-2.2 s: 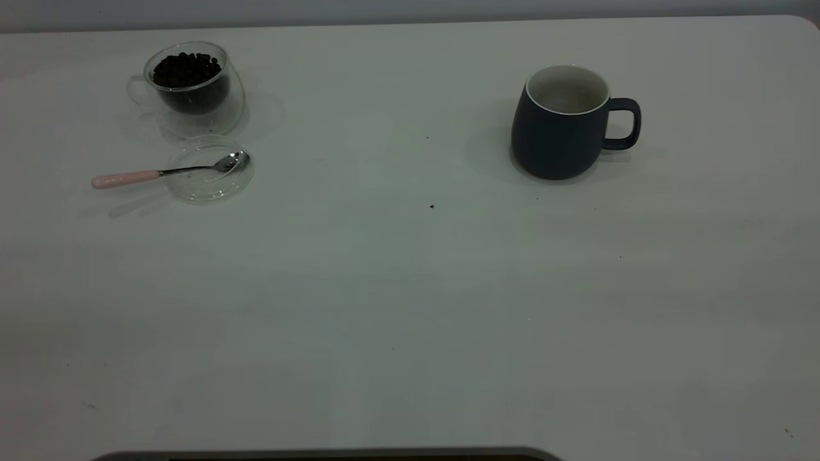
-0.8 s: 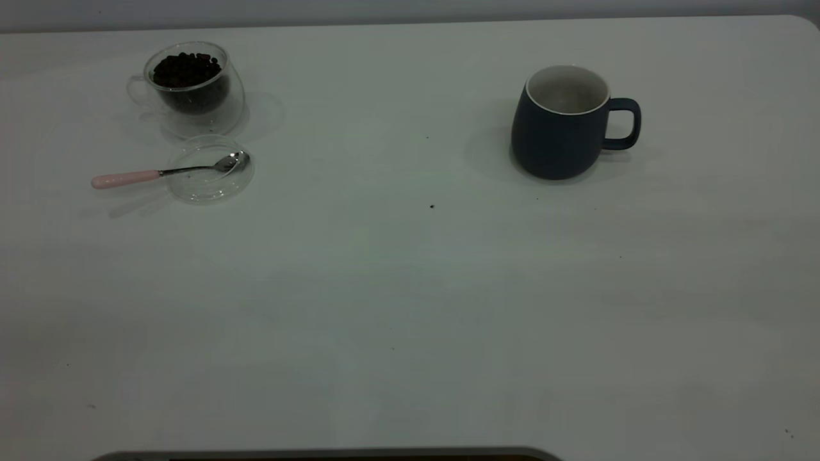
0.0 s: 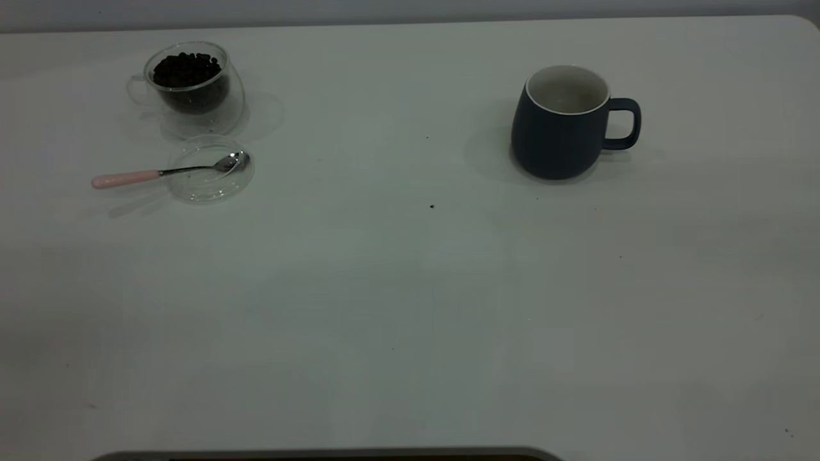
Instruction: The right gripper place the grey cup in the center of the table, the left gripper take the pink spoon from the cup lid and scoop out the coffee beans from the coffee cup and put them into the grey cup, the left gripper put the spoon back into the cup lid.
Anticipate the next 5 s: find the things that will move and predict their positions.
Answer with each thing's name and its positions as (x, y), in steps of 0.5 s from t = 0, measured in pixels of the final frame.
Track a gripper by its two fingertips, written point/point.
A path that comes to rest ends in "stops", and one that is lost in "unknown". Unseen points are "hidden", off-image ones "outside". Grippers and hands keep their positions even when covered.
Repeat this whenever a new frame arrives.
dark grey mug: (569, 123) (569, 123) (569, 123) (569, 123) (569, 123) (569, 123) (533, 122) (465, 124) (414, 129) (401, 129) (401, 129)
robot's right gripper: outside outside (766, 80)/(796, 28) (699, 84)/(721, 39) (665, 79)/(670, 43) (637, 119)/(635, 86) (592, 133)/(593, 102) (503, 131)/(505, 99) (441, 127)/(445, 94) (460, 68)/(473, 42) outside

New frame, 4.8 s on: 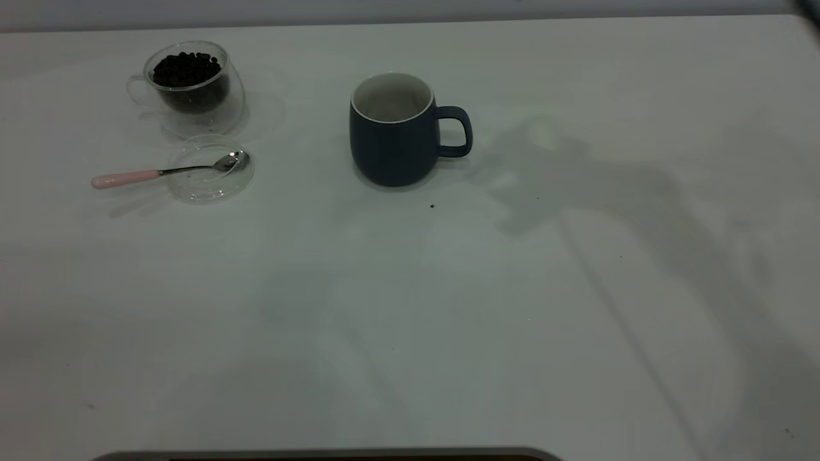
robot's left gripper: outside outside outside outside outside outside outside outside outside (27, 194)/(43, 159) (83, 184)/(102, 151)

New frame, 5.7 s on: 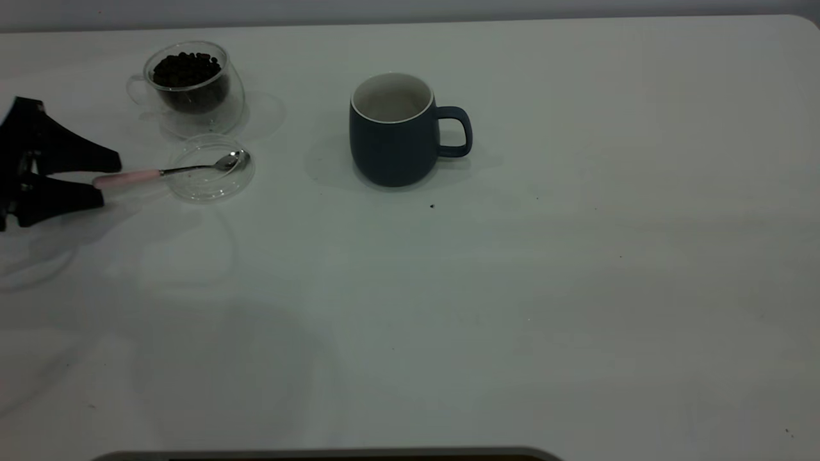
pink-handled spoon: (170, 172) (170, 172) (170, 172) (170, 172) (169, 164) (158, 149) (114, 90) (60, 16) (135, 51) (136, 64) (138, 76)
robot's left gripper: (96, 198)/(114, 162) (117, 192)/(134, 157) (121, 202)/(137, 172) (121, 196)/(134, 171) (129, 180)/(133, 171) (119, 165)/(123, 157) (66, 76)/(67, 65) outside (88, 57)/(90, 48) (91, 82)/(94, 74) (95, 83)/(97, 74)

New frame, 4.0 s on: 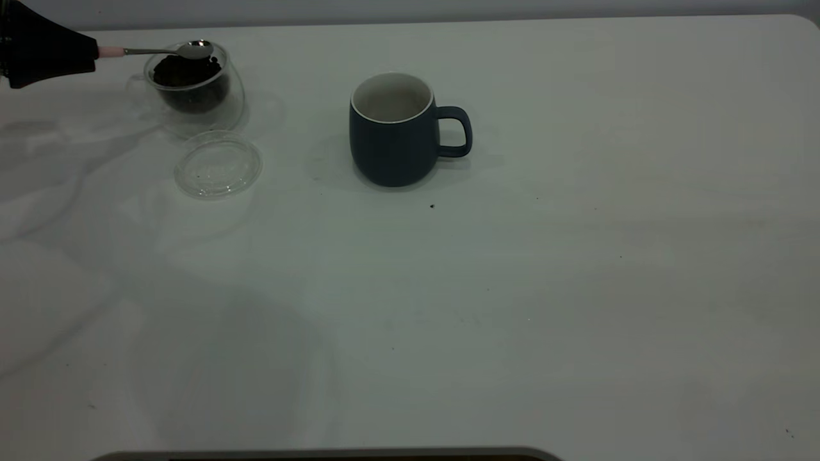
pink-handled spoon: (135, 51) (136, 64) (138, 76) (120, 70) (112, 57) (114, 45) (161, 45) (258, 48) (321, 55) (328, 66) (339, 81)
robot's left gripper: (88, 57)/(90, 48) (91, 82)/(94, 74) (95, 83)/(97, 74) (82, 82)/(85, 73) (64, 67)/(64, 56) (64, 57)/(64, 46) (85, 55)/(85, 44) (209, 58)/(211, 47) (275, 61)/(277, 50) (278, 67)/(281, 59) (290, 85)/(294, 83)

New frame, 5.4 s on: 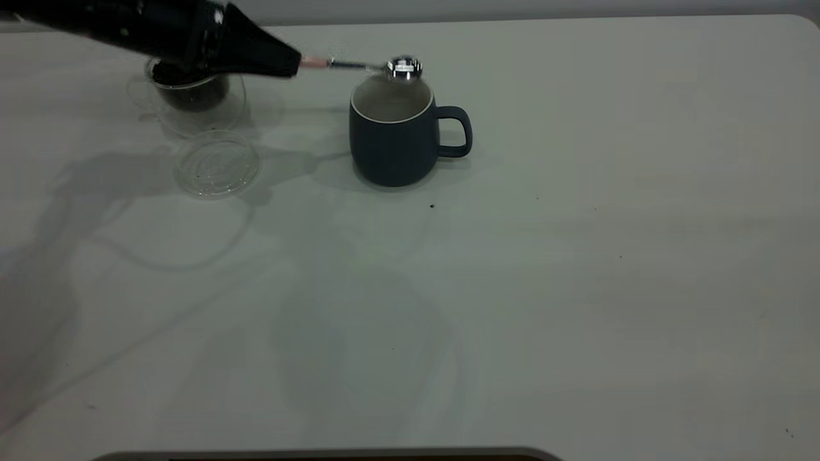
pink-handled spoon: (343, 64) (189, 15) (142, 129) (156, 143) (172, 157) (178, 163) stops
robot's left gripper: (292, 62)/(296, 60) (129, 8)/(130, 0) (81, 131)/(83, 122) (105, 148)/(108, 140) (130, 168)/(133, 159) (131, 176)/(134, 162) (59, 170)/(68, 128) outside outside outside outside

